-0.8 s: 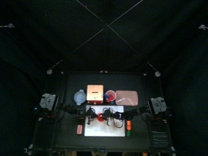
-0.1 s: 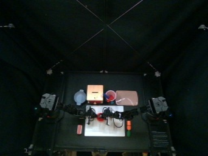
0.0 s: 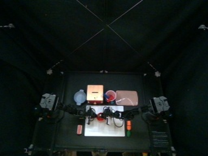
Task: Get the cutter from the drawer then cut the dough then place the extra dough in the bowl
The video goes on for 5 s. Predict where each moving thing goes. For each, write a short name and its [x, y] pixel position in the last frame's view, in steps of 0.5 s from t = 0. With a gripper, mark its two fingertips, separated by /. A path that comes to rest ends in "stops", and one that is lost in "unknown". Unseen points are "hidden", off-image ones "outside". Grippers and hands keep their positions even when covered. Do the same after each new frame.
red dough ring: [101, 117] [101, 115] [102, 117] [102, 117] [102, 117] [102, 117] [102, 117] [102, 117] [100, 116] [98, 114] [97, 113]
red dough cutter: [102, 116] [101, 113] [104, 111] [112, 112] [113, 113] stops
robot's left gripper: [98, 114]/[97, 118] [98, 114]/[97, 118] [98, 113]/[98, 118] [98, 113]/[97, 119] [100, 111]/[100, 117] [101, 110]/[101, 115] [102, 109]/[101, 116] [102, 109]/[102, 115] [102, 110]/[101, 114] [98, 109]/[98, 114] [86, 103]/[86, 108]
robot's right gripper: [99, 117]/[100, 115] [100, 114]/[100, 112] [106, 113]/[106, 110] [111, 114]/[111, 112] [111, 118]/[112, 111] stops

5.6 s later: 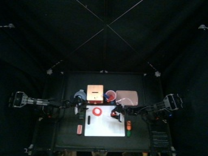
red dough ring: [97, 111] [97, 112] [97, 112] [97, 112] [97, 112] [95, 112] [87, 108] [80, 96] stops
robot's left gripper: [88, 102]/[89, 109] [94, 104]/[95, 111] [95, 105]/[97, 112] [95, 106]/[96, 111] [95, 107]/[96, 111] [92, 106]/[92, 110] [84, 101]/[84, 105] [80, 93]/[81, 98] [80, 94]/[81, 100] [80, 95]/[80, 101] [80, 95]/[80, 101]

